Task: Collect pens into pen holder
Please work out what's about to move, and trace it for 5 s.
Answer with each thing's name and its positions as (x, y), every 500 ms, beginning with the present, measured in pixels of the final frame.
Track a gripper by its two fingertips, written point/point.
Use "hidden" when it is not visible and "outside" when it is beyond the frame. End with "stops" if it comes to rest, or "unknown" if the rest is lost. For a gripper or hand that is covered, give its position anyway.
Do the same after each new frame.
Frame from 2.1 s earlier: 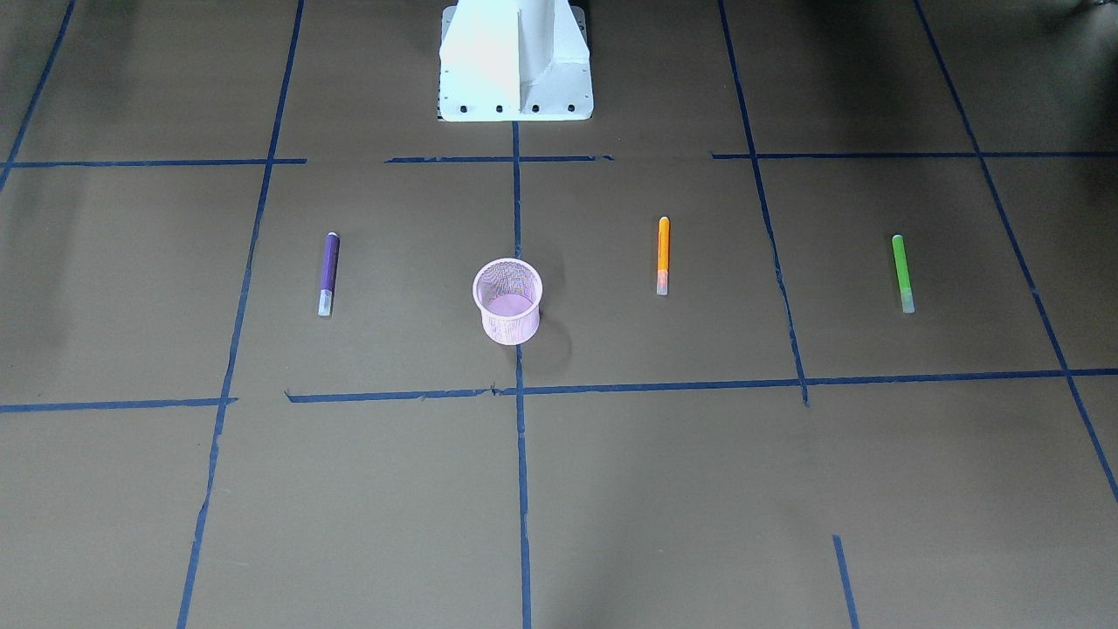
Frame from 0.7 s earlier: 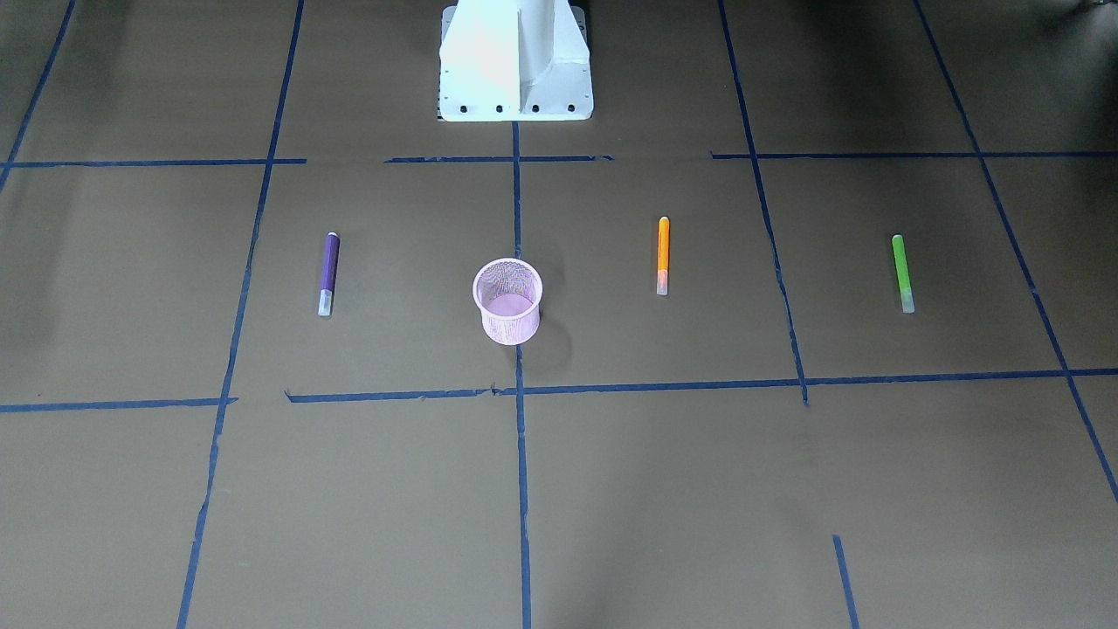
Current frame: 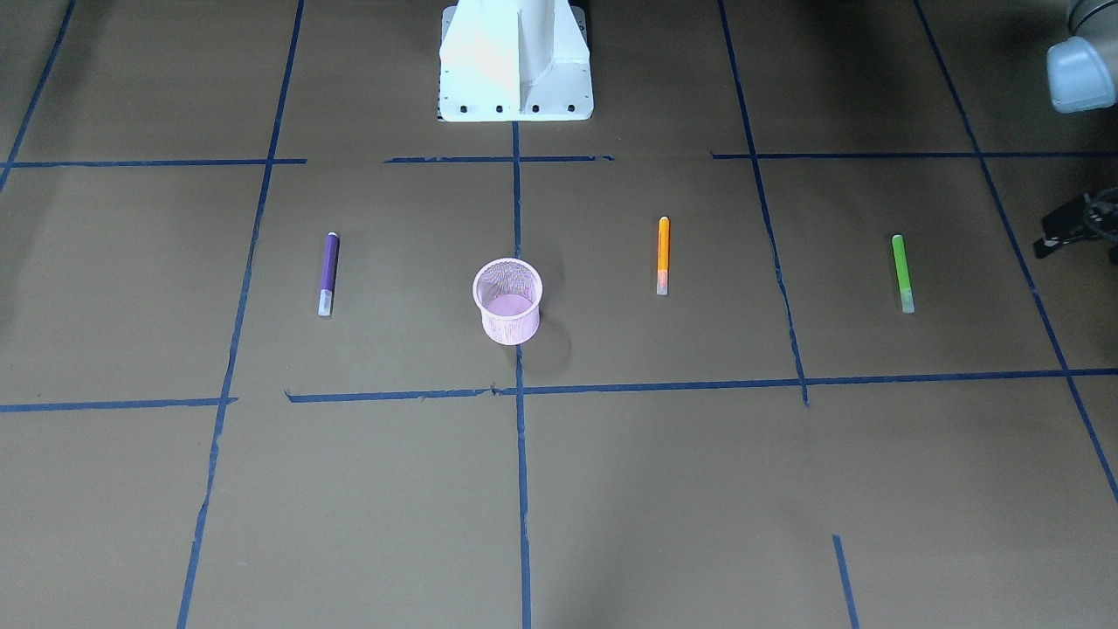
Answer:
robot's left gripper: (1114, 258)/(1045, 252) (1008, 280)/(941, 270) (960, 288)/(897, 277) (957, 294)/(895, 282) (953, 294)/(891, 282) (948, 293)/(887, 281) (937, 297)/(878, 285) (938, 305)/(880, 294) (939, 307)/(882, 296) (933, 307)/(884, 297) (917, 305)/(894, 301)

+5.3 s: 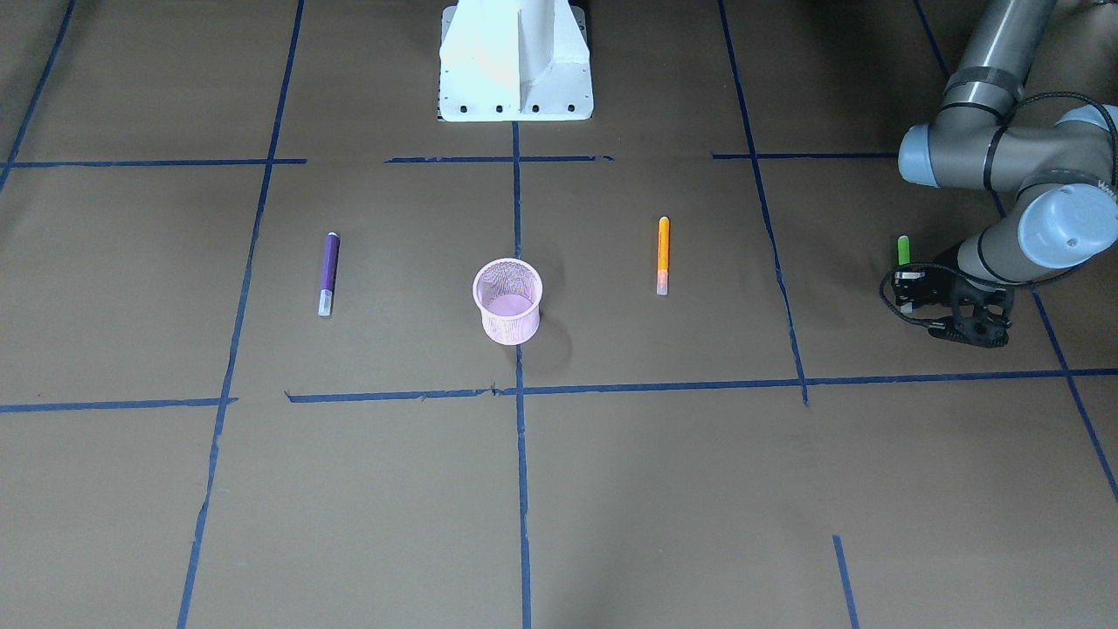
green pen: (905, 274) (886, 286) (867, 299) (813, 307) (661, 306) (536, 305) (518, 303) (508, 302) stops
robot's left gripper: (908, 304)/(899, 302) (907, 303)/(897, 301) (923, 320)/(912, 317) (834, 339)/(821, 334) (678, 332)/(666, 326) (530, 329)/(518, 323) (496, 314)/(485, 307) (511, 323)/(500, 317) (513, 326)/(503, 320) (520, 326)/(490, 308) (547, 329)/(486, 294)

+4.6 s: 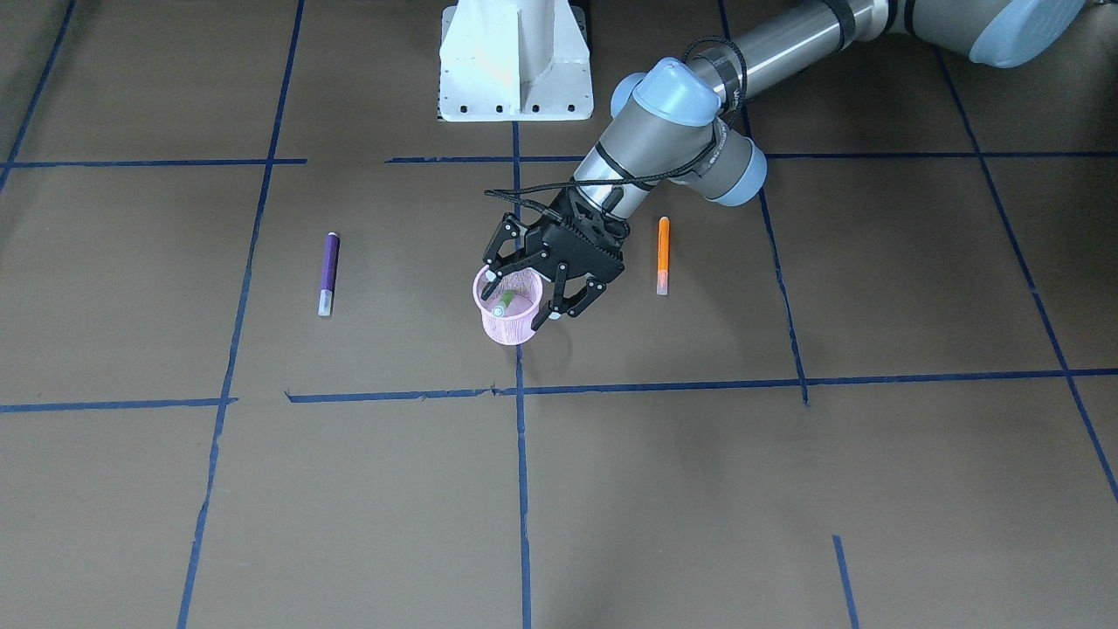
yellow pen: hidden hidden hidden hidden hidden hidden hidden hidden (159, 327) (253, 311) (347, 292)
robot's left gripper: (523, 326)/(486, 304) (558, 330)/(495, 296) (610, 322)/(542, 297) (648, 308)/(580, 291) (701, 301)/(632, 288) (742, 299)/(675, 285) (730, 286)/(666, 273) (720, 273)/(662, 259) (705, 269)/(648, 255) (697, 277)/(642, 265) (694, 280)/(639, 267)
robot's right gripper: outside outside outside outside outside outside outside outside (126, 337)/(109, 344) (263, 316)/(248, 323) (403, 275)/(389, 282)

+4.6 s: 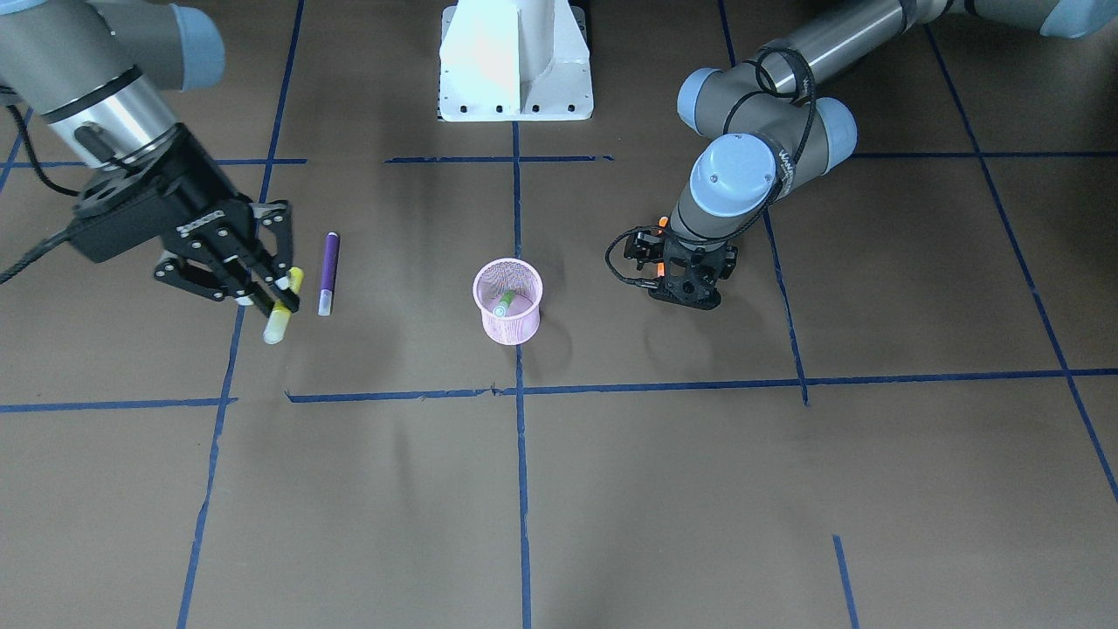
yellow pen: (283, 306) (369, 287) (455, 268) (498, 273) (510, 290) (510, 295) stops
robot's left gripper: (695, 279)/(640, 266) (693, 280)/(639, 267) (692, 279)/(637, 266) (691, 278)/(637, 265) (693, 278)/(638, 266) (693, 279)/(638, 266) (693, 279)/(639, 266) (693, 280)/(640, 267) (679, 278)/(648, 271) (668, 277)/(659, 274) (675, 283)/(664, 281)
robot's right gripper: (293, 310)/(278, 317) (435, 265)/(421, 272) (491, 254)/(477, 260) (509, 280)/(494, 285) (527, 294)/(514, 299) (526, 293)/(512, 298) (535, 287)/(499, 301) (544, 273)/(475, 301) (472, 276)/(395, 302) (432, 282)/(352, 305) (370, 289)/(292, 306)

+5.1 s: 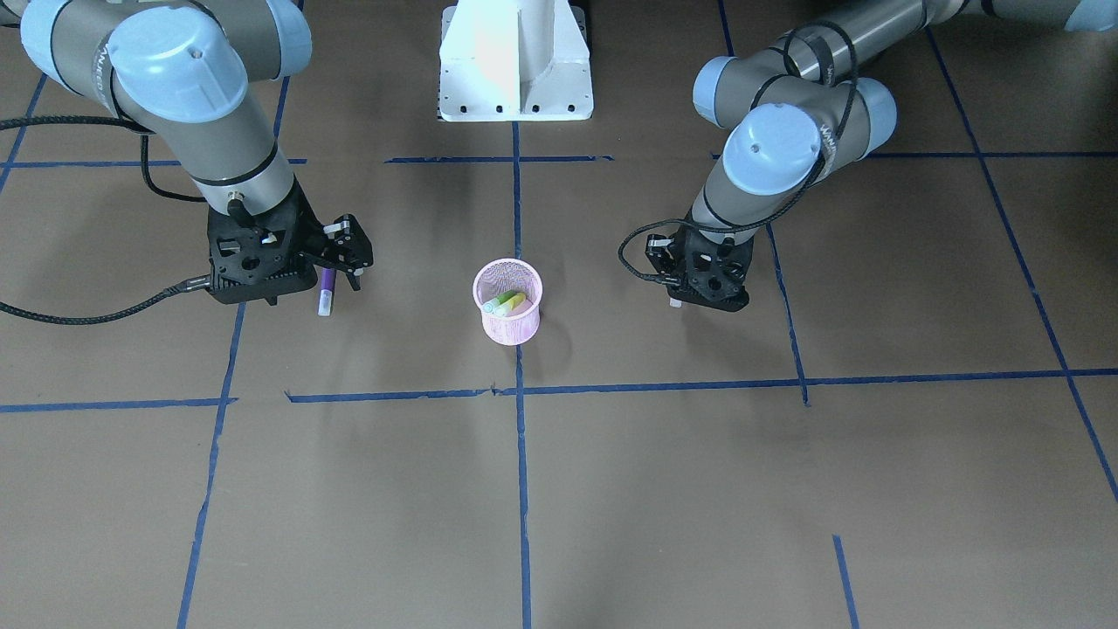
orange pen: (674, 269) (660, 283) (646, 288) (632, 288) (597, 288) (560, 288) (529, 289) (529, 295) stops
robot's left gripper: (679, 287)/(668, 284) (671, 298)/(659, 295) (639, 304)/(626, 300) (627, 298)/(613, 294) (616, 301)/(602, 298) (586, 318)/(571, 315) (532, 302)/(518, 297) (527, 305)/(513, 300) (526, 318)/(513, 314) (534, 315)/(522, 311) (541, 310)/(506, 299)
robot's right gripper: (357, 286)/(281, 301) (352, 252)/(279, 260) (356, 277)/(290, 286) (360, 298)/(298, 306) (350, 294)/(288, 300) (352, 289)/(291, 294) (355, 286)/(294, 291) stops

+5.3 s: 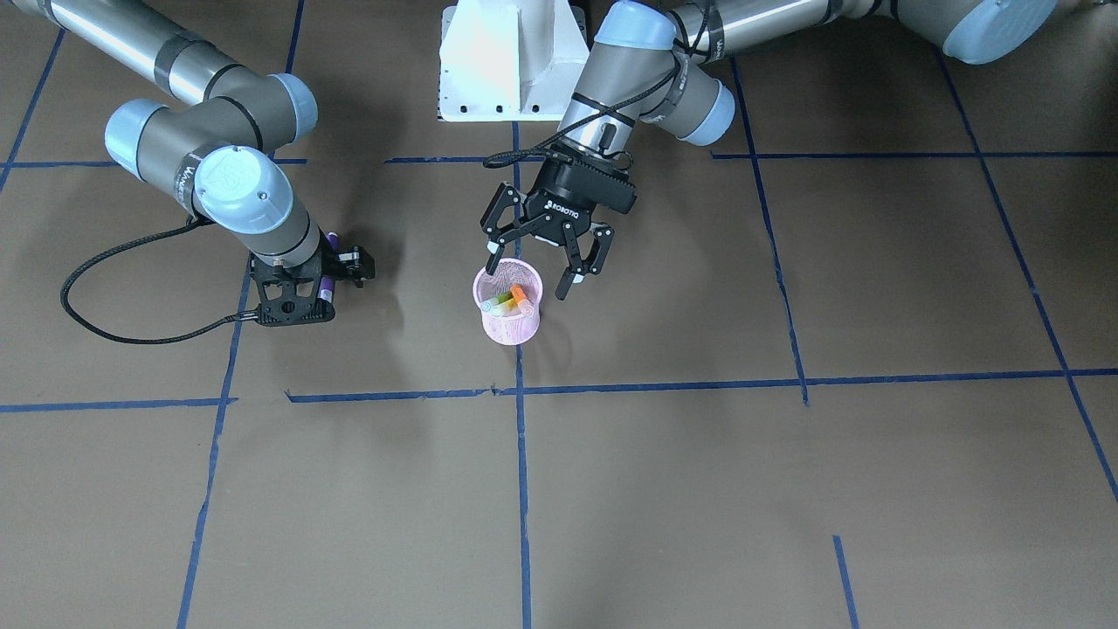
purple pen: (328, 274) (328, 274) (328, 274) (333, 277) (338, 281) (346, 286) (363, 298) (380, 311) (403, 321) (472, 313) (536, 306)
robot's left gripper: (554, 301)/(490, 279) (573, 308)/(505, 286) (657, 319)/(585, 304) (690, 324)/(617, 311) (733, 329)/(659, 318) (899, 348)/(813, 334) outside/(1060, 353) outside outside stops
robot's right gripper: (359, 283)/(298, 288) (357, 284)/(299, 289) (346, 287)/(316, 289) (343, 287)/(331, 289) (344, 287)/(333, 288) (351, 295)/(339, 297) (358, 304)/(346, 307) (371, 322)/(358, 325) (415, 333)/(400, 337) (501, 316)/(486, 321) (546, 323)/(532, 327)

